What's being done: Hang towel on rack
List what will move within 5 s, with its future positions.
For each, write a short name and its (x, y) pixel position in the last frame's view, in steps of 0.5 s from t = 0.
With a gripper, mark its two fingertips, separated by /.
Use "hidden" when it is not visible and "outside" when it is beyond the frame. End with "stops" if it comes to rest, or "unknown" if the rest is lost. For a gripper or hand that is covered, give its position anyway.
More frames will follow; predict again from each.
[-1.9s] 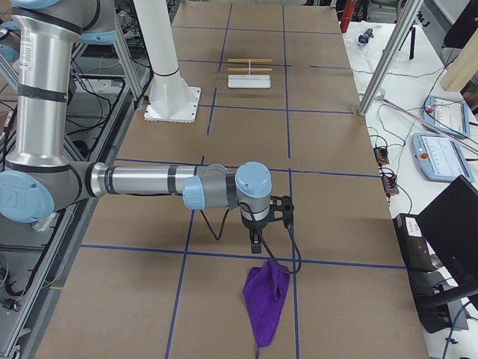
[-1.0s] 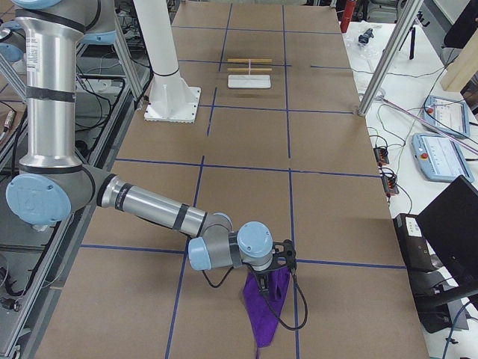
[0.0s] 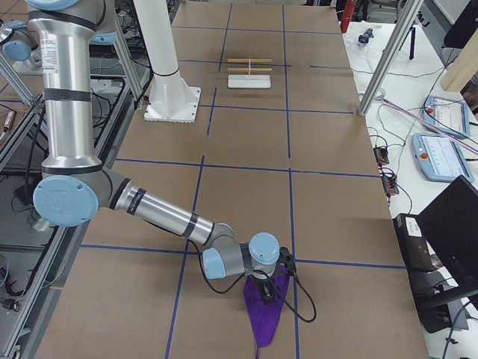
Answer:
purple towel: (265, 298) (265, 298) (266, 295) (267, 290) (294, 233) (319, 177) (312, 133) (305, 90) (299, 77) (292, 68) (287, 60)
robot's left gripper: outside outside outside outside outside outside outside (297, 8)/(297, 11) (290, 31)/(295, 30) (283, 41)/(293, 38) (278, 52)/(291, 48)
robot's right gripper: (255, 273)/(264, 297) (255, 276)/(264, 300) (259, 281)/(263, 292) (269, 273)/(270, 275) (300, 237)/(301, 239) (322, 165)/(323, 168) (319, 116)/(320, 118) (307, 78)/(307, 80) (293, 58)/(293, 60) (286, 52)/(286, 54) (284, 48)/(284, 50)

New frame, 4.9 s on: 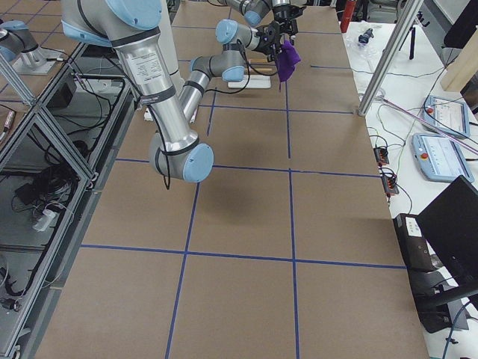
purple towel: (287, 60) (286, 60) (284, 60) (282, 64) (278, 72) (279, 71) (273, 70) (266, 70) (258, 69) (247, 66) (240, 63)
robot's left gripper: (279, 51)/(291, 46) (278, 59)/(292, 53) (279, 62)/(293, 56) (286, 59)/(287, 59) (288, 54)/(288, 54) (288, 53)/(289, 53) (288, 50)/(289, 49) (284, 51)/(284, 51) (266, 54)/(266, 53) (249, 55)/(249, 55) (247, 44)/(248, 44)
robot's right gripper: (284, 48)/(284, 50) (282, 48)/(282, 51) (281, 48)/(281, 50) (280, 48)/(280, 50) (275, 44)/(275, 57) (263, 63)/(263, 84) (267, 103)/(268, 124) (270, 146)/(273, 166) (264, 170)/(267, 190) (257, 178)/(260, 198) (257, 174)/(260, 196)

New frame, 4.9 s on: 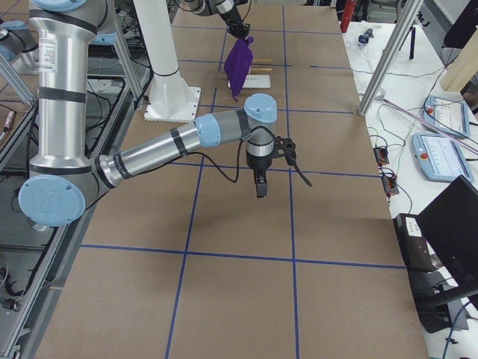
purple towel: (238, 64) (248, 61) (254, 64) (255, 69) stops
robot's left gripper: (247, 44)/(247, 44) (259, 35)/(259, 35) (266, 40)/(266, 40) (266, 46)/(267, 46) (263, 41)/(271, 44) (268, 30)/(276, 38) (280, 18)/(285, 28) (291, 8)/(292, 18) outside outside outside
robot's right gripper: (257, 176)/(260, 197) (257, 171)/(260, 193) (259, 169)/(262, 190) (260, 165)/(263, 186) (262, 163)/(265, 185) (260, 165)/(263, 188) (257, 178)/(259, 201) (256, 181)/(256, 204) (256, 182)/(256, 206) stops

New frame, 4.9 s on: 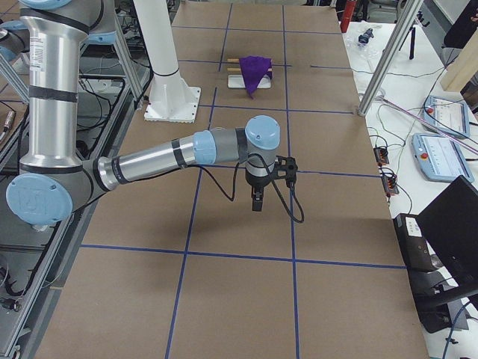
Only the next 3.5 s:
robot's right gripper: (257, 184)/(256, 208) (257, 192)/(257, 217) (255, 216)/(256, 242) (253, 225)/(253, 253) (256, 227)/(257, 254) (262, 229)/(262, 256) stops

